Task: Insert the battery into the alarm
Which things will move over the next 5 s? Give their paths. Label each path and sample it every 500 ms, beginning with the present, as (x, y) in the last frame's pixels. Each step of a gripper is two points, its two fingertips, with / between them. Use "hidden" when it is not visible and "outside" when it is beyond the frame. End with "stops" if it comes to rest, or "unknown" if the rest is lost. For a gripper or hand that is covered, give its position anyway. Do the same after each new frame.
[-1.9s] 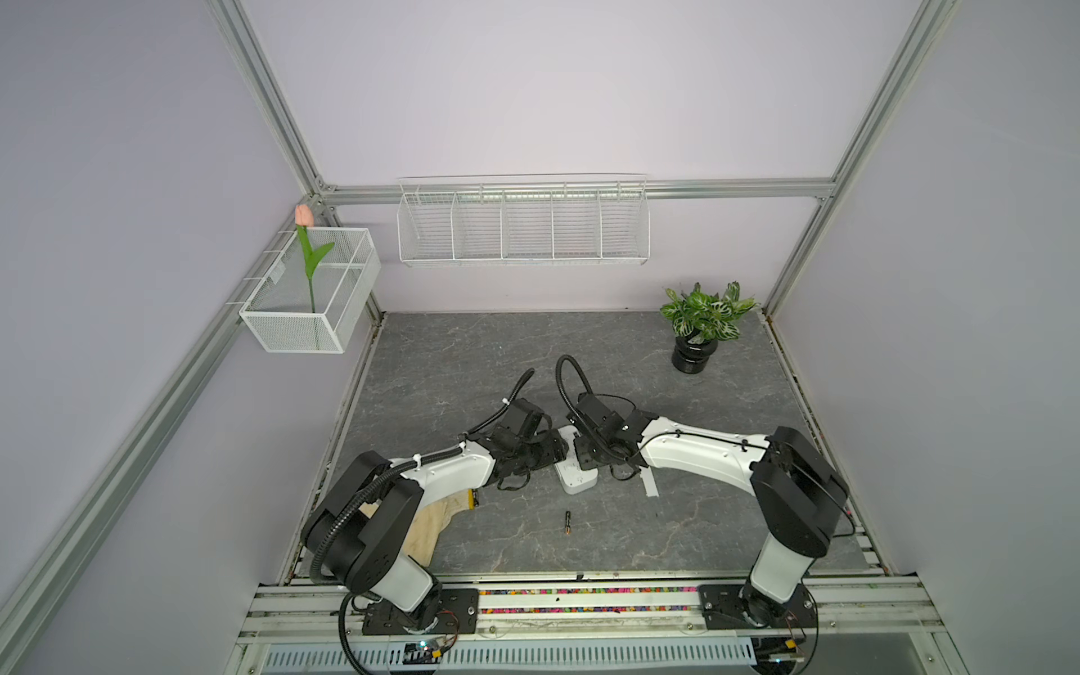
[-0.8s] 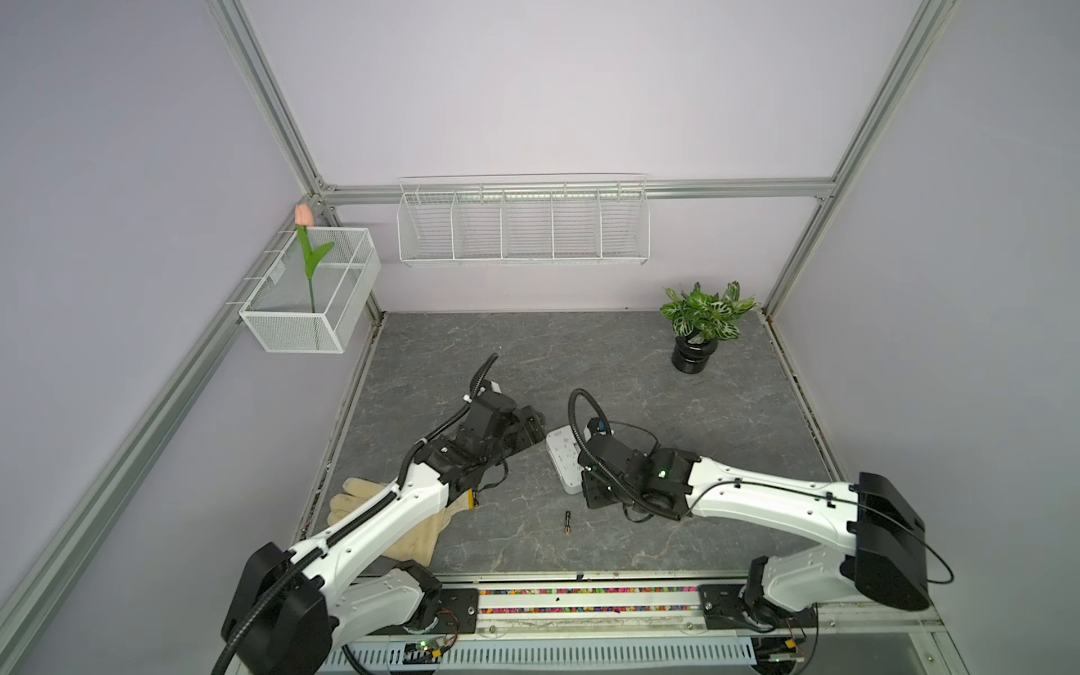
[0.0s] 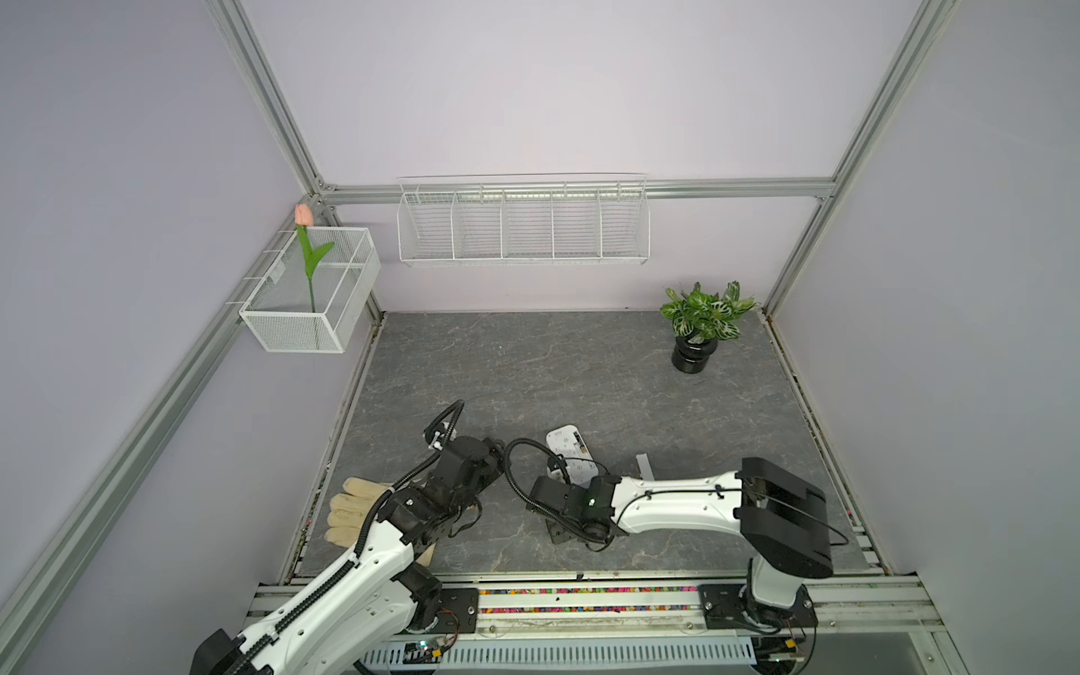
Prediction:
robot's left gripper: (474, 469)/(502, 444) (472, 469)/(501, 445) (472, 471)/(501, 447) (473, 471)/(502, 446) (474, 470)/(503, 446) (481, 470)/(510, 448) (514, 466)/(543, 448) (530, 460)/(557, 446) stops
robot's right gripper: (557, 520)/(568, 516) (565, 522)/(575, 519) (567, 525)/(574, 522) (567, 528)/(576, 524) (571, 531)/(577, 529) (580, 526)/(584, 524) (607, 478)/(610, 477) (594, 457)/(598, 455) stops

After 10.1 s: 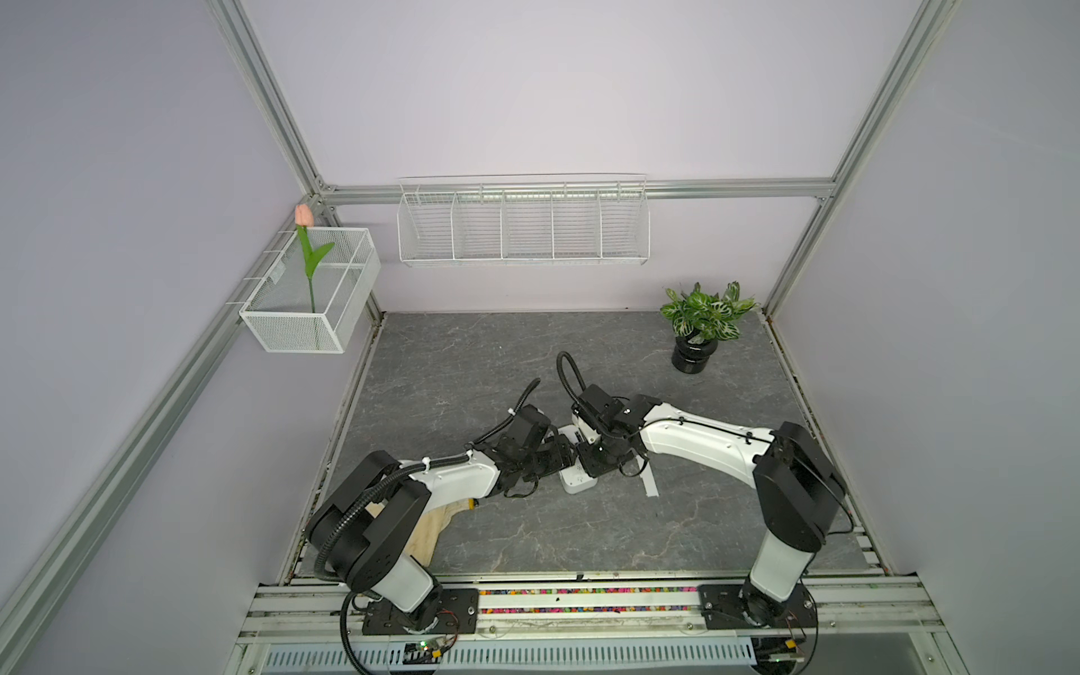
robot's left gripper: (553, 463)/(577, 453) (553, 463)/(577, 453) (553, 463)/(577, 453) (553, 463)/(577, 453) (553, 463)/(578, 452) (554, 463)/(578, 452) (553, 463)/(577, 453) (548, 446)/(571, 436) (534, 448)/(553, 439) stops
robot's right gripper: (585, 470)/(596, 465) (588, 462)/(596, 459) (591, 465)/(597, 463) (591, 465)/(595, 464) (590, 465)/(593, 464) (589, 461)/(591, 460) (589, 450)/(595, 448) (599, 456)/(604, 455) (593, 462)/(597, 461) (597, 468)/(603, 468) (579, 447)/(588, 447)

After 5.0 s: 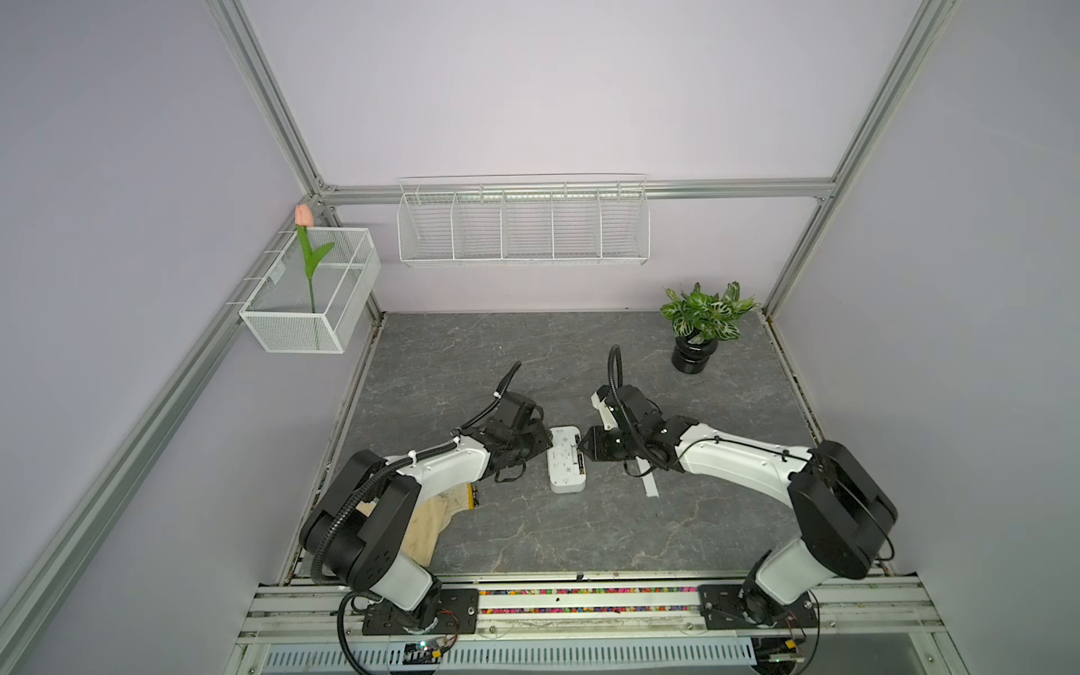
robot's left gripper: (534, 446)/(551, 436) (536, 446)/(552, 436) (536, 446)/(553, 436) (520, 427)/(540, 418) (488, 455)/(511, 446) (473, 495)/(492, 490) (470, 501)/(486, 497) (470, 500)/(484, 497) stops
robot's right gripper: (579, 447)/(588, 447) (577, 456)/(585, 457) (577, 456)/(583, 457) (578, 445)/(589, 445) (627, 456)/(636, 453) (640, 458)/(650, 454) stops

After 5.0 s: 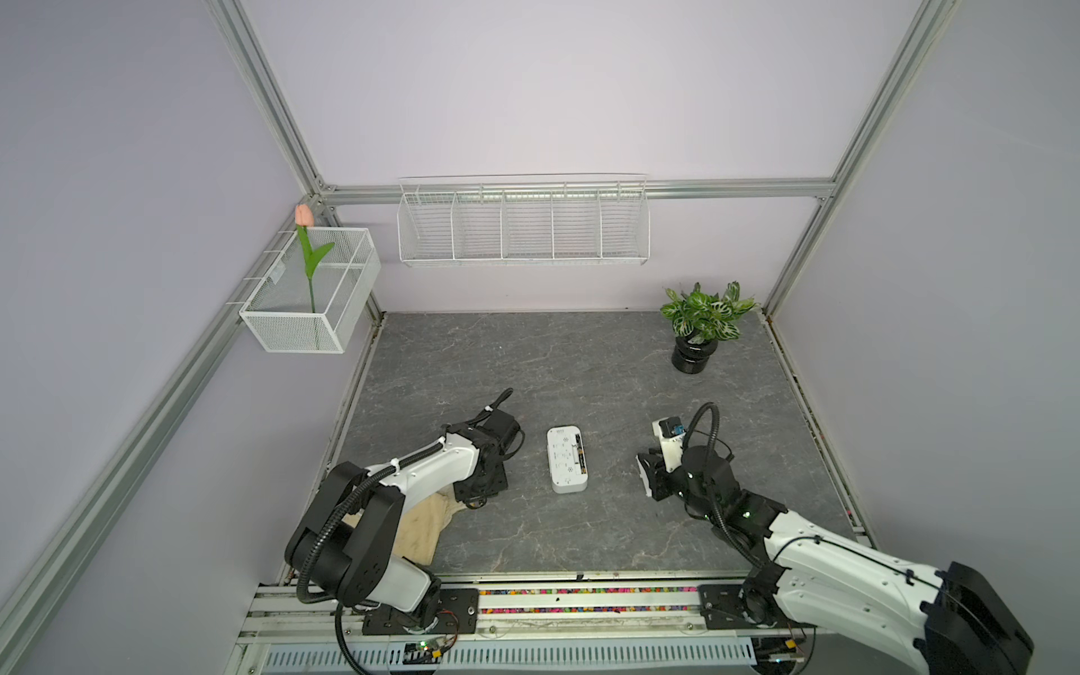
black battery: hidden hidden hidden (553, 401) (569, 409) (573, 410) (575, 410) hidden hidden hidden hidden
robot's left gripper: (476, 495)/(486, 492) (483, 494)/(488, 492) (517, 443)/(521, 442) (563, 407)/(567, 411) (573, 406)/(576, 411) (573, 407)/(576, 412) (574, 409)/(577, 414) (572, 410)/(576, 416) (534, 411)/(555, 427) (507, 445)/(531, 445) (508, 455)/(530, 453)
robot's right gripper: (638, 455)/(649, 451) (638, 455)/(649, 451) (635, 433)/(649, 429) (612, 407)/(627, 401) (583, 416)/(595, 409) (574, 409)/(585, 404) (572, 408)/(579, 405) (573, 408)/(577, 407) (585, 415)/(589, 414) (578, 446)/(582, 445) (573, 444)/(576, 442)

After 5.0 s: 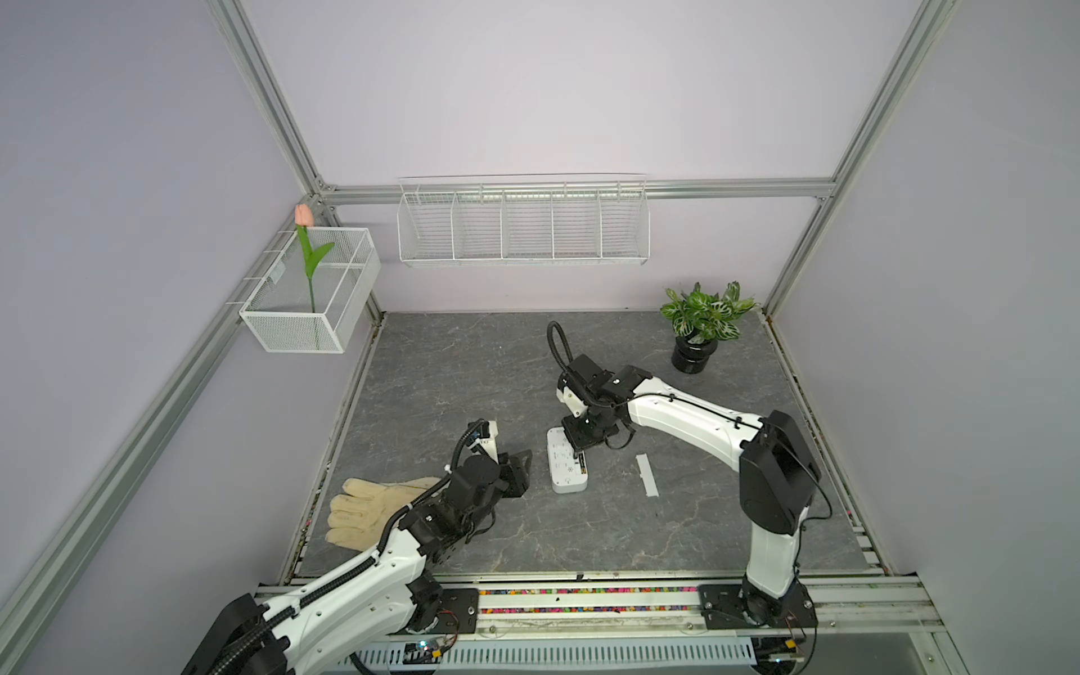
robot's left gripper: (508, 455)/(530, 453) (509, 456)/(532, 454) (509, 456)/(532, 454) (509, 456)/(532, 454) (537, 463)/(556, 460) (546, 464)/(562, 460) stops

